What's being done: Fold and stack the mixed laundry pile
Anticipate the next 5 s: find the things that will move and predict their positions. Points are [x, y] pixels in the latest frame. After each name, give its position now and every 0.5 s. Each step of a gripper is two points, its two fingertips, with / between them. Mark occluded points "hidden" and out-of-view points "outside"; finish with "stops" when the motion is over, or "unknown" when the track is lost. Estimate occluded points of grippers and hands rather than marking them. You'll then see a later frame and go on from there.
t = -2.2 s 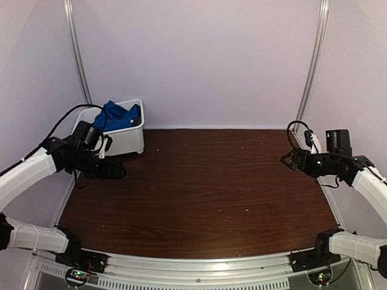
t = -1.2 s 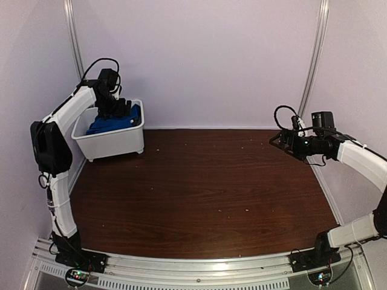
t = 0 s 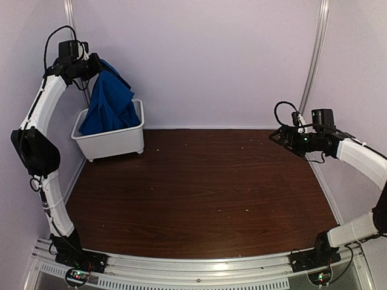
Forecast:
blue pleated skirt: [110, 105] [148, 87] [207, 151] [227, 199] [227, 208] [227, 208] [227, 208] [227, 208] [230, 209] [233, 209] [237, 210]
robot's left gripper: [105, 65]/[105, 65] [146, 14]/[146, 13] [180, 40]/[180, 35] [134, 145]/[149, 139] [136, 184]/[151, 183] [135, 181]/[151, 180] [134, 181]/[150, 180] [132, 180]/[148, 179] [127, 177]/[145, 178] [127, 174]/[141, 181] [151, 180]/[160, 195]
robot's right gripper: [269, 137]/[283, 146] [273, 131]/[287, 140] [274, 133]/[289, 142] [274, 142]/[288, 151] [230, 154]/[243, 155] [215, 167]/[222, 158] [211, 175]/[217, 166] [210, 168]/[210, 167] [217, 137]/[217, 137] [227, 132]/[227, 132] [244, 153]/[244, 153]

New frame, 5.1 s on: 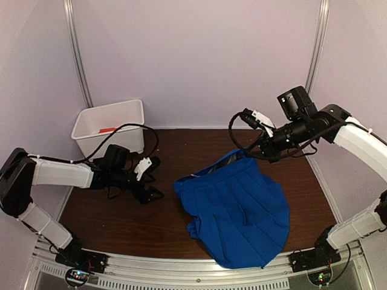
blue pleated skirt: [237, 210] [239, 212] [237, 201] [231, 157] [227, 138] [213, 187] [206, 209] [206, 209] [206, 209] [203, 207] [202, 207]
robot's left gripper: [155, 180]/[164, 196] [180, 189]/[184, 202] [187, 190]/[188, 192] [177, 98]/[178, 99] [171, 107]/[171, 108] [161, 114]/[171, 119] [164, 155]/[176, 160] [167, 176]/[180, 180] [168, 162]/[180, 162] [171, 167]/[171, 167] [169, 166]/[170, 166]
robot's right gripper: [245, 155]/[245, 155] [246, 159]/[246, 159] [251, 153]/[252, 153] [284, 88]/[285, 88] [303, 78]/[304, 78] [277, 99]/[292, 107] [255, 142]/[264, 147] [238, 157]/[246, 160] [247, 155]/[256, 159] [245, 157]/[254, 162] [240, 157]/[245, 161]

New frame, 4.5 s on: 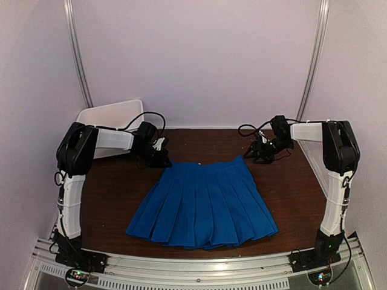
blue pleated skirt: [203, 207] [202, 207] [201, 207] [204, 163] [208, 136] [209, 199] [216, 197] [215, 196] [213, 189] [210, 185] [206, 185]
robot's left gripper: [170, 166]/[171, 166] [169, 166]/[170, 166] [169, 163]/[170, 163] [167, 99]/[168, 99] [149, 82]/[149, 82] [175, 116]/[184, 119] [171, 156]/[180, 159] [173, 186]/[181, 189] [173, 149]/[183, 151] [177, 188]/[186, 191] [178, 158]/[187, 160]
robot's right gripper: [245, 157]/[254, 162] [239, 157]/[244, 161] [244, 162]/[244, 163] [259, 104]/[260, 104] [275, 87]/[275, 87] [265, 133]/[277, 138] [244, 144]/[250, 146] [247, 181]/[252, 182] [236, 165]/[243, 168] [237, 172]/[244, 173] [227, 202]/[235, 202]

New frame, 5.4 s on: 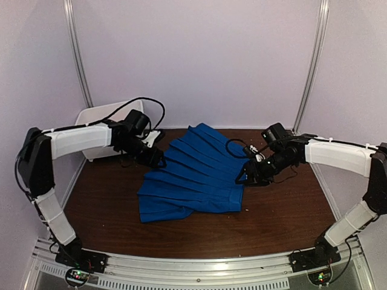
blue pleated skirt: [197, 176] [197, 176] [197, 176] [202, 185] [207, 194] [206, 195] [199, 195] [200, 195] [200, 195] [200, 198] [197, 207]
robot's left gripper: [155, 164]/[165, 166] [132, 214]/[142, 214] [141, 216]/[148, 215] [144, 185]/[144, 185] [141, 203]/[151, 209] [166, 197]/[173, 202] [149, 221]/[155, 225] [166, 195]/[174, 200] [169, 187]/[178, 191] [166, 197]/[173, 200] [172, 224]/[177, 230]
robot's right gripper: [236, 183]/[245, 185] [236, 203]/[247, 208] [232, 209]/[238, 211] [247, 191]/[247, 191] [252, 213]/[263, 216] [234, 214]/[241, 216] [220, 217]/[227, 217] [244, 177]/[253, 181] [249, 160]/[258, 162] [249, 169]/[257, 170] [248, 176]/[248, 176]

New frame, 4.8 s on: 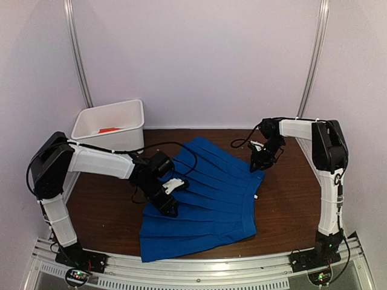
blue pleated skirt: [201, 201] [192, 217] [197, 209] [197, 223] [200, 224] [200, 224] [200, 224] [201, 224] [202, 219] [198, 202] [203, 204]
robot's left gripper: [171, 212]/[176, 217] [166, 205]/[173, 211] [158, 146]/[167, 150] [153, 158]/[160, 166] [161, 157]/[164, 172] [176, 155]/[177, 170] [176, 160]/[176, 175] [180, 161]/[181, 173] [180, 161]/[180, 162] [178, 129]/[178, 130] [179, 155]/[179, 155]
robot's right gripper: [251, 172]/[257, 172] [231, 179]/[231, 179] [225, 152]/[225, 152] [217, 204]/[218, 203] [221, 200]/[221, 199] [222, 194]/[223, 193] [225, 190]/[225, 189] [227, 186]/[228, 185] [233, 183]/[234, 182] [235, 153]/[236, 152] [245, 166]/[246, 166]

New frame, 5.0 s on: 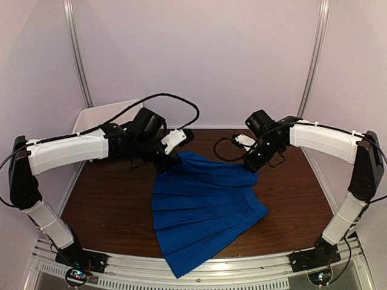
blue pleated skirt: [204, 205] [201, 216] [188, 180] [187, 184] [186, 187] [184, 191] [187, 193] [194, 192] [206, 191] [212, 191] [212, 191]
robot's left gripper: [179, 162]/[180, 162] [173, 204]/[173, 204] [166, 159]/[166, 159] [162, 194]/[162, 195] [160, 191]/[160, 191] [150, 196]/[150, 196] [149, 191]/[154, 198] [155, 205]/[159, 208] [175, 173]/[180, 175] [183, 185]/[188, 189] [195, 222]/[197, 224]
robot's right gripper: [245, 169]/[246, 169] [238, 209]/[239, 209] [226, 172]/[227, 172] [236, 184]/[237, 183] [232, 191]/[232, 191] [226, 204]/[227, 204] [219, 209]/[227, 197] [227, 197]/[231, 194] [221, 222]/[227, 219] [219, 205]/[225, 205] [225, 215]/[230, 216]

